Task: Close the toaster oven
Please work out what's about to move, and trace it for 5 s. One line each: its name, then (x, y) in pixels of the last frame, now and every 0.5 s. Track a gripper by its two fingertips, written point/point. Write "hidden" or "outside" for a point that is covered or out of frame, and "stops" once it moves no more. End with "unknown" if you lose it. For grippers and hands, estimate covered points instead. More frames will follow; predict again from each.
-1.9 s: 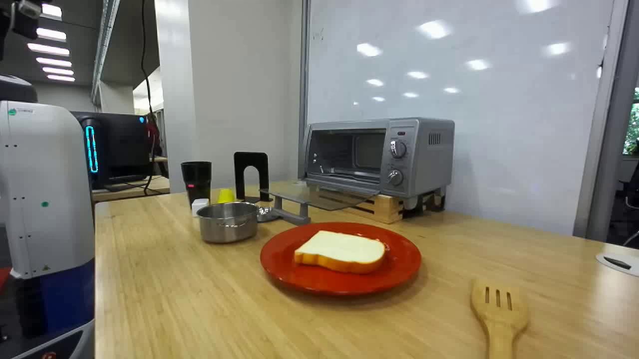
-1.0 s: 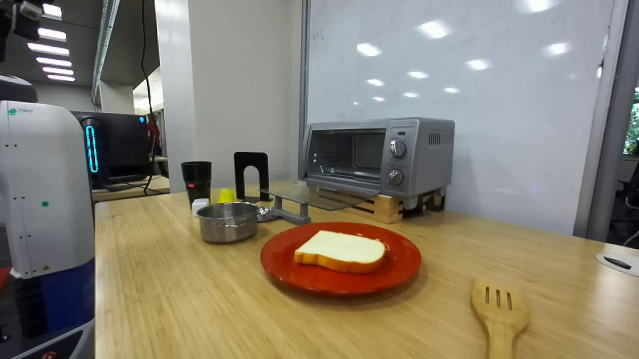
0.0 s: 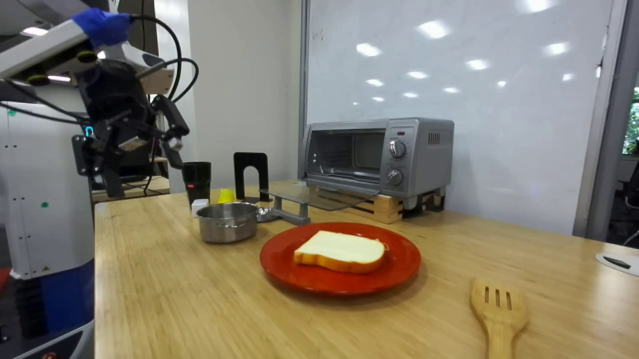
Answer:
black two-finger gripper: (117, 195)/(178, 167) (177, 194)/(220, 154) (237, 192)/(262, 141) (244, 190)/(266, 138) (265, 196)/(276, 142) (284, 204)/(297, 154) (301, 210)/(314, 164) (310, 213)/(321, 168) (314, 213)/(323, 168) (320, 211)/(327, 167) (325, 210)/(331, 167)

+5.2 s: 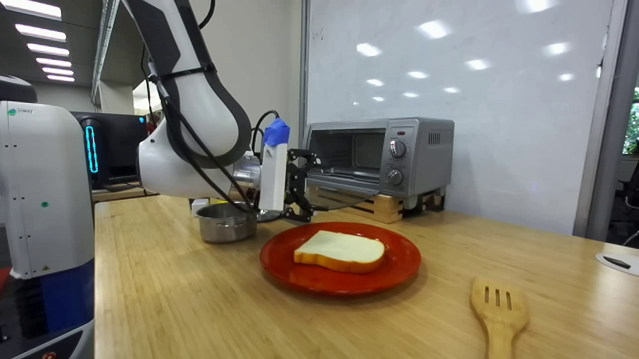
glass toaster oven door: (316, 195) (316, 195) (316, 195) (315, 193) (315, 190) (315, 188) (315, 185) (317, 174) (321, 167) (326, 161) (330, 156)
black two-finger gripper: (327, 209)/(332, 167) (326, 209)/(331, 166) (324, 208)/(330, 165) (322, 205)/(326, 162) (321, 199)/(321, 157) (321, 197)/(319, 156) (322, 193)/(319, 152) (332, 174)/(325, 132) (340, 162)/(332, 121) (348, 152)/(338, 112) (355, 143)/(345, 105)

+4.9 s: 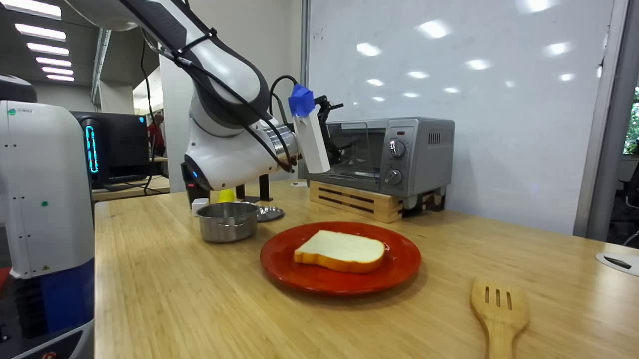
glass toaster oven door: (329, 157) (336, 154) (341, 153) stops
black two-finger gripper: (354, 143)/(343, 105) (362, 141)/(354, 103) (367, 133)/(359, 95) (360, 124)/(355, 84) (345, 114)/(344, 70) (338, 118)/(342, 73) (334, 134)/(342, 92) (329, 147)/(340, 109) (321, 152)/(341, 123) (307, 160)/(334, 142) (299, 170)/(327, 156)

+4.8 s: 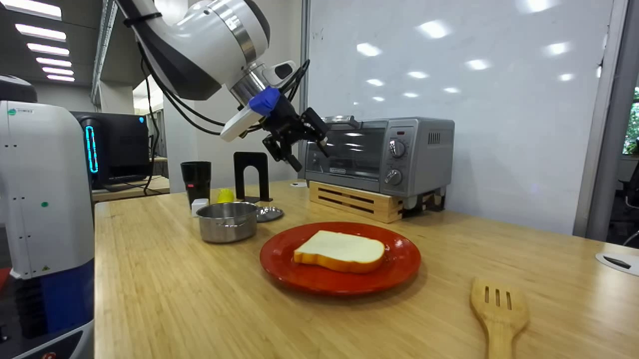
black two-finger gripper: (300, 169)/(327, 156) (296, 172)/(324, 158) (280, 172)/(309, 167) (249, 194)/(276, 194) (242, 187)/(270, 187) (253, 173)/(281, 175) (261, 179)/(289, 182) (259, 182)/(287, 187) (252, 184)/(280, 191) (244, 198)/(274, 206) (247, 205)/(270, 211)

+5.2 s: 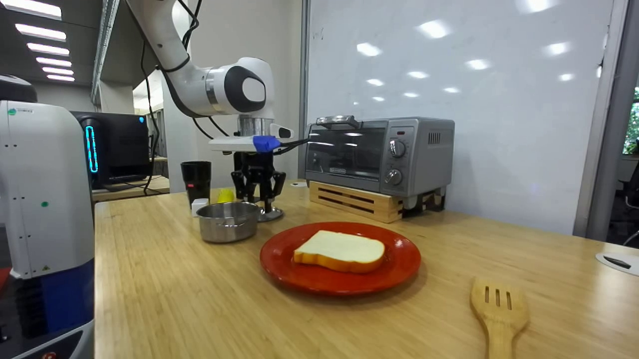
round silver pot lid: (261, 212) (263, 212) (266, 210) (268, 197) (261, 178) (233, 173) (212, 174) (217, 181) (223, 188) (226, 196) (227, 204)
black two-finger gripper: (249, 206)/(269, 212) (254, 208)/(263, 212) (258, 207)/(263, 210) (260, 194)/(265, 197) (253, 175)/(258, 178) (225, 170)/(230, 173) (204, 170)/(209, 173) (209, 177)/(214, 180) (215, 185)/(220, 188) (218, 193)/(223, 196) (221, 200)/(226, 203)

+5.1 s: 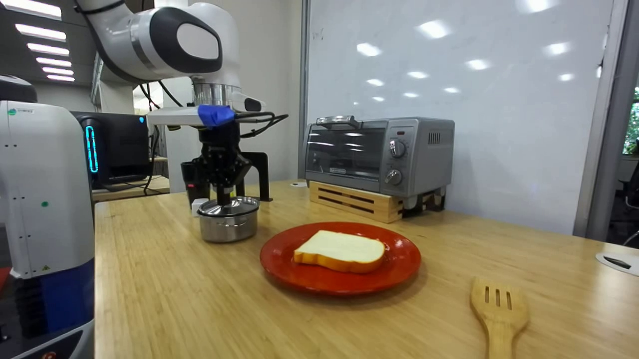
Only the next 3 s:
black two-finger gripper: (222, 202)/(227, 205) (221, 203)/(226, 206) (218, 205)/(225, 207) (201, 207)/(228, 211) (188, 200)/(226, 201) (165, 171)/(207, 167) (158, 145)/(195, 150)

